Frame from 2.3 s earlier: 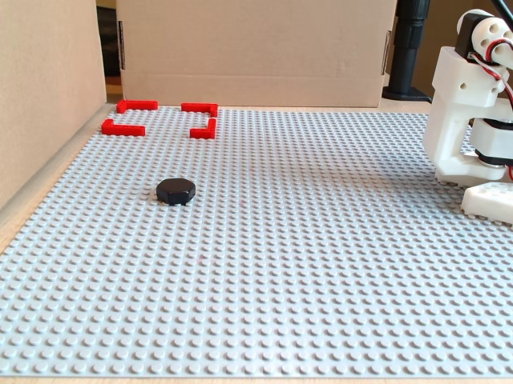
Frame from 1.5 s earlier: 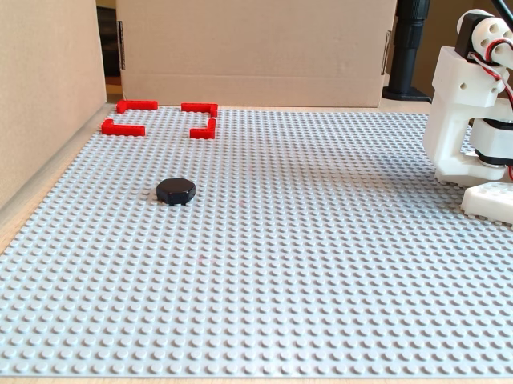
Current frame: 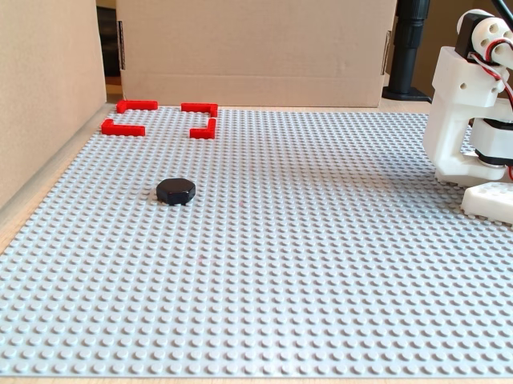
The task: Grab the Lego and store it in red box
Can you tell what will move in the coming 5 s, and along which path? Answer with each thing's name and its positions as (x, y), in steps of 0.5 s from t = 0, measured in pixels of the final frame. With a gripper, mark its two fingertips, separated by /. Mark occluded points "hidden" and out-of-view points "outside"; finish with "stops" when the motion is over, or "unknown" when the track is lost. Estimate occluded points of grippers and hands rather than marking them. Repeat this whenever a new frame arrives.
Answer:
black octagonal Lego piece: (176, 191) (176, 191) (176, 191) (176, 191) (176, 191) (176, 191) (176, 191) (171, 189) (171, 187) (172, 190) (170, 156)
white robot gripper: outside outside outside outside (214, 51)/(211, 43) (195, 113)/(189, 102) (190, 187)/(181, 172) (177, 199)/(169, 182) (171, 194)/(166, 180) (171, 197)/(167, 182) (170, 162)/(165, 148)

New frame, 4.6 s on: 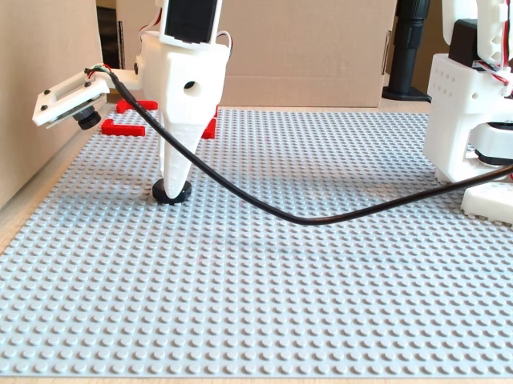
black octagonal Lego piece: (172, 190) (169, 147) (164, 38) (165, 39) (171, 71) (176, 92) (175, 102) (173, 118) stops
white robot gripper: (172, 198)/(168, 182) (169, 154)/(164, 139) (160, 40)/(165, 32) (158, 38)/(170, 34) (163, 70)/(177, 66) (167, 92)/(181, 87) (170, 68)/(184, 64) (175, 29)/(186, 25) outside outside outside

